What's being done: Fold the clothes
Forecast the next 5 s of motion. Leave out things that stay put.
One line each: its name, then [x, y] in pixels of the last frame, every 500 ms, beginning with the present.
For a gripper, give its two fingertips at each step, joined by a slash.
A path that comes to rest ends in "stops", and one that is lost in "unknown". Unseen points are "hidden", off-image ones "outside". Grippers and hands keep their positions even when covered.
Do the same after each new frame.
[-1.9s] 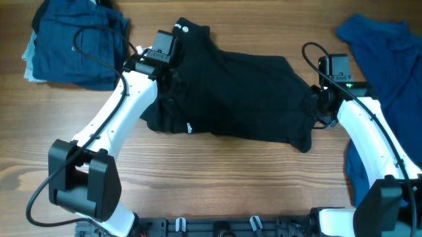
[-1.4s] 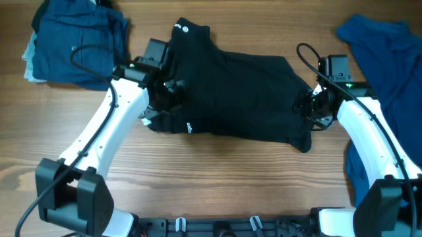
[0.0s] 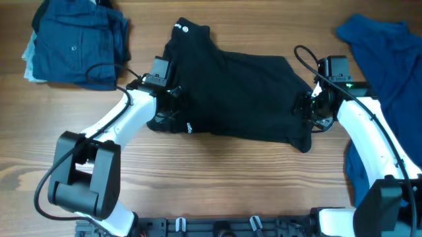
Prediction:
black shirt with white logos: [227, 93] [227, 93] [227, 93] [227, 93] [227, 93] [218, 97] [211, 100] stops
robot's left gripper: [171, 113]/[186, 105] [180, 100]/[180, 100] [183, 80]/[183, 80] [169, 97]/[194, 83] [156, 119]/[183, 106] [141, 138]/[168, 126] [122, 141]/[150, 127] [119, 136]/[148, 120] [119, 134]/[148, 119] stops
robot's right gripper: [292, 111]/[310, 119] [292, 111]/[310, 119] [292, 111]/[310, 119] [289, 110]/[313, 121] [287, 109]/[312, 120] [287, 111]/[312, 122] [284, 117]/[307, 127] [274, 141]/[291, 150] [283, 139]/[294, 145] [297, 131]/[297, 131] [305, 121]/[316, 126]

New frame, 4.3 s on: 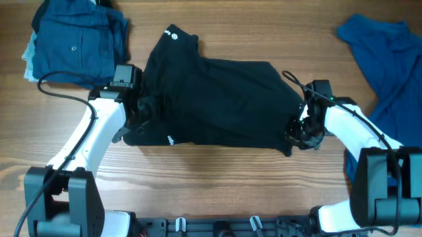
robot's left gripper: [120, 134]/[149, 119] [121, 134]/[150, 118] [125, 127]/[153, 111] [156, 52]/[179, 36] [185, 33]/[206, 20] [187, 42]/[209, 33] [187, 47]/[200, 43] [191, 48]/[191, 48] [189, 47]/[189, 47] [188, 52]/[188, 52] [170, 45]/[170, 45]
robot's right gripper: [289, 141]/[291, 142] [306, 125]/[306, 125] [300, 103]/[325, 114] [294, 54]/[323, 67] [293, 64]/[320, 75] [293, 65]/[320, 76] [293, 65]/[320, 77] [289, 57]/[314, 69] [276, 73]/[291, 82] [286, 71]/[287, 71] [296, 54]/[306, 58]

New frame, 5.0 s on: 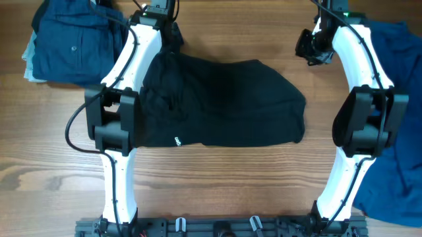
robot's right gripper: [296, 54]/[306, 58] [274, 69]/[284, 73] [275, 82]/[289, 86] [281, 89]/[296, 92] [258, 86]/[279, 89] [255, 80]/[274, 83] [269, 63]/[287, 68] [262, 71]/[279, 76] [264, 74]/[275, 78] [283, 65]/[283, 65] [293, 63]/[299, 65]

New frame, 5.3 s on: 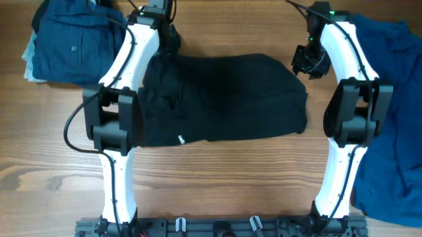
robot's right gripper: [298, 74]/[310, 78] [285, 79]/[292, 81] [304, 72]/[304, 72] [289, 44]/[307, 51] [266, 62]/[283, 67] [280, 63]/[280, 63] [293, 51]/[309, 55] [293, 45]/[306, 49] [287, 59]/[288, 59] [305, 54]/[305, 54] [310, 62]/[311, 62]

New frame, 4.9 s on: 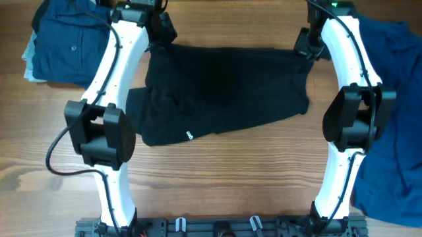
black shirt with white logos: [214, 88] [213, 95] [213, 102] [212, 109] [210, 110] [204, 109] [187, 107] stops
robot's left gripper: [161, 40]/[161, 40] [156, 78]/[156, 78] [168, 100]/[169, 100] [151, 111]/[184, 107] [182, 117]/[192, 115] [167, 123]/[173, 121] [144, 118]/[149, 116] [145, 117]/[151, 114] [145, 117]/[151, 114] [143, 117]/[147, 115] [124, 114]/[152, 98]
robot's right gripper: [310, 58]/[311, 58] [313, 77]/[313, 77] [312, 84]/[312, 84] [300, 80]/[320, 84] [281, 75]/[296, 79] [281, 96]/[287, 98] [291, 97]/[292, 97] [239, 89]/[240, 90] [255, 96]/[258, 96] [280, 97]/[281, 97] [289, 79]/[319, 89]

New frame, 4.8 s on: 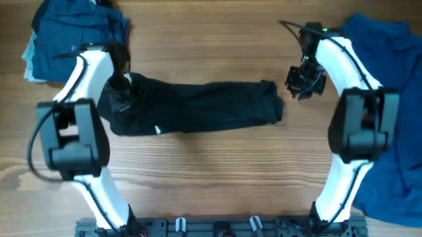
black shirt with white logos: [184, 107] [184, 107] [184, 107] [191, 106] [219, 106] [209, 106] stops
robot's left gripper: [142, 114]/[144, 113] [123, 115]/[152, 99] [123, 115]/[153, 100] [123, 116]/[153, 100] [124, 114]/[153, 98] [124, 115]/[153, 99] [124, 115]/[153, 99] [124, 115]/[153, 99] [124, 114]/[153, 98] stops
robot's right gripper: [295, 96]/[300, 97] [273, 97]/[298, 106] [248, 105]/[267, 113] [274, 111]/[275, 111] [298, 109]/[299, 109] [249, 114]/[269, 113] [277, 79]/[290, 82] [242, 103]/[243, 103] [226, 94]/[236, 96] [261, 75]/[292, 80] [267, 101]/[291, 108]

